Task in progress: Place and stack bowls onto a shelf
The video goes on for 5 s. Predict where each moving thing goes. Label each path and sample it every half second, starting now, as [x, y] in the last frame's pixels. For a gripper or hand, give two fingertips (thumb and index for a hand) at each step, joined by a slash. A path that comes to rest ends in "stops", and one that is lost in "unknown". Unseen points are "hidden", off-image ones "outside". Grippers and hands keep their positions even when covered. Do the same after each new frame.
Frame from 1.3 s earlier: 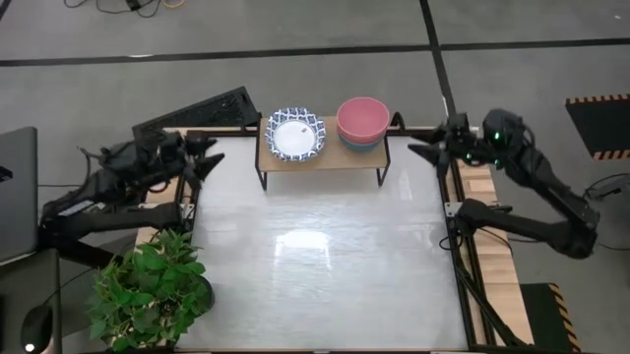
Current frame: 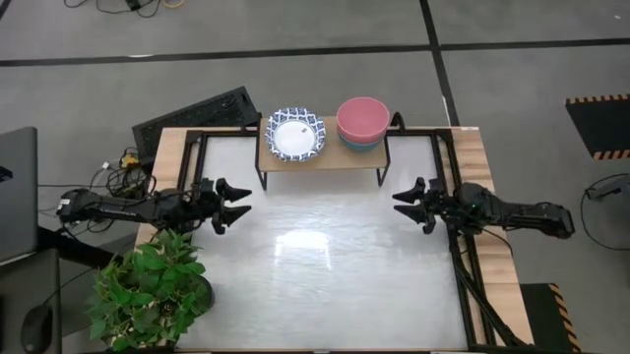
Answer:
human hand: outside outside outside outside outside outside outside outside [3, 319]/[29, 311] [10, 326]/[29, 312] [13, 329]/[30, 313]
robot's left gripper: [251, 193]/[251, 206] [247, 195]/[243, 210] [246, 195]/[246, 208] [248, 207]/[245, 222] [243, 225]/[233, 246] [246, 224]/[237, 244] [247, 209]/[243, 229] stops

